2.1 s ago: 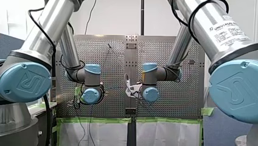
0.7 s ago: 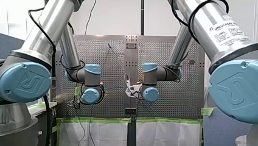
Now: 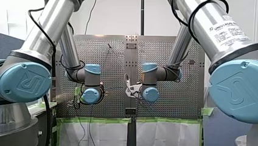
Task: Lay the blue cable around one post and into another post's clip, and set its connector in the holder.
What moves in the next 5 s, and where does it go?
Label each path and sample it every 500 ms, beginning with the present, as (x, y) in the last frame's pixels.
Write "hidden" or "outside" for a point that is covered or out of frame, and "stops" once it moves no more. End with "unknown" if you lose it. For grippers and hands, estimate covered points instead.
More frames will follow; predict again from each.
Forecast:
blue cable: (99, 106) (99, 106) (98, 108) (98, 109) (97, 110) (96, 109) (93, 104) (97, 97) (100, 88) (99, 82) (99, 78)
robot's left gripper: (101, 89) (101, 89) (100, 92) (100, 93) (100, 93) (100, 93) (93, 90) (99, 76) (99, 61) (97, 42) (94, 31)
robot's right gripper: (140, 87) (140, 87) (140, 87) (140, 87) (136, 96) (137, 100) (137, 86) (134, 65) (134, 45) (134, 28) (133, 26)

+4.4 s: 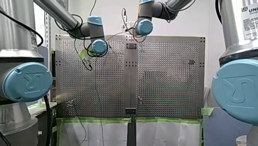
blue cable: (100, 82) (99, 78) (99, 76) (98, 76) (99, 79) (102, 84) (107, 86) (110, 87) (111, 88) (113, 86) (116, 84)
robot's left gripper: (98, 46) (94, 31) (92, 30) (90, 35) (93, 41) (99, 50) (102, 55) (103, 56) (102, 53) stops
robot's right gripper: (135, 30) (133, 26) (132, 32) (133, 35) (138, 31) (143, 40) (150, 48) (155, 55) (155, 71) (160, 91) (166, 109)

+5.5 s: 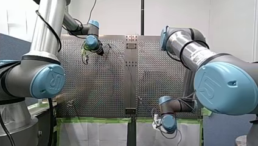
robot's left gripper: (102, 52) (102, 52) (101, 52) (98, 53) (98, 53) (97, 53) (97, 53) (97, 54) (97, 54) (99, 54) (99, 54)
robot's right gripper: (170, 130) outside outside (174, 132) (175, 117) (168, 102) (164, 91) (167, 90) (166, 96) stops

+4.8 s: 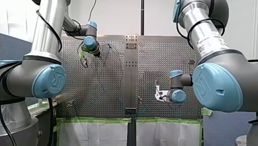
robot's left gripper: (98, 54) (102, 55) (102, 56) (103, 55) (103, 54) (103, 50) (104, 50) (105, 49) (102, 48) (100, 44) (98, 52)

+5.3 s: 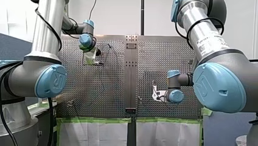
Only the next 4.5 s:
robot's left gripper: (99, 54) (104, 54) (100, 56) (96, 55) (96, 51) (95, 48) (100, 46) (102, 47) (105, 48) (105, 46)

